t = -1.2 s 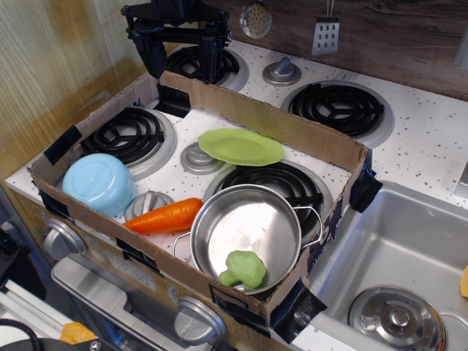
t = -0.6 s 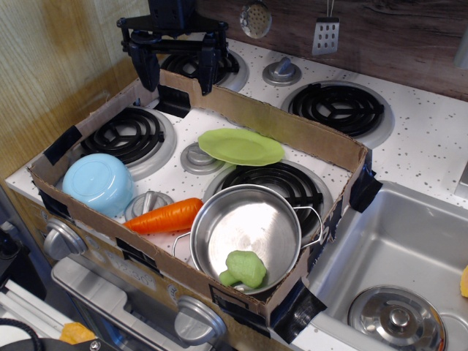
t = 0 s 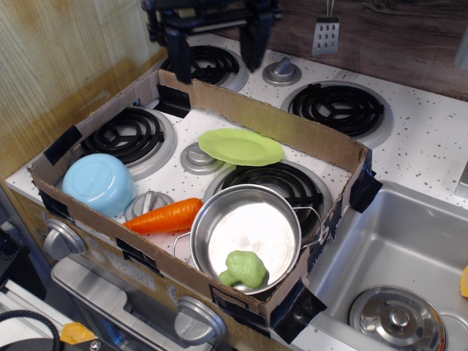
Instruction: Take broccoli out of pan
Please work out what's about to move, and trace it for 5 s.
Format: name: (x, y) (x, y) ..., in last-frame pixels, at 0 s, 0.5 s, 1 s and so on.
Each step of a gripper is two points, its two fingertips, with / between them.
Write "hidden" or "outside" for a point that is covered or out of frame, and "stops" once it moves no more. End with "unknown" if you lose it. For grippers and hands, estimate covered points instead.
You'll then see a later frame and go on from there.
green toy broccoli: (244, 269) (244, 269) (244, 269) (244, 269) (244, 269) (246, 269) (249, 260) (249, 243) (227, 199) (180, 123) (169, 92)
black robot gripper: (184, 82)/(253, 70) (204, 145)/(272, 126) (224, 215)/(293, 191) (229, 237)/(295, 212) (229, 260)/(293, 233) (226, 279)/(287, 251) (228, 272)/(286, 247) (226, 250)/(277, 230) (204, 204)/(251, 192) (160, 129)/(205, 126) (155, 94)/(189, 97)

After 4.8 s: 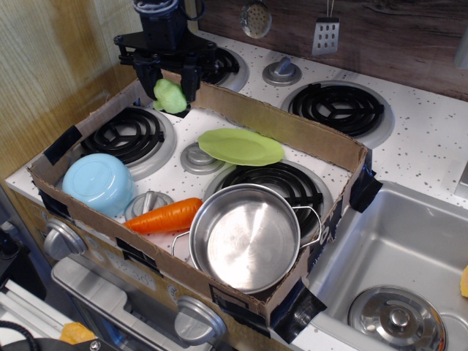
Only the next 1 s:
green toy broccoli: (170, 97) (175, 100) (189, 111)
black robot gripper: (154, 99)/(191, 101) (161, 92)/(197, 97) (163, 94)/(203, 100)

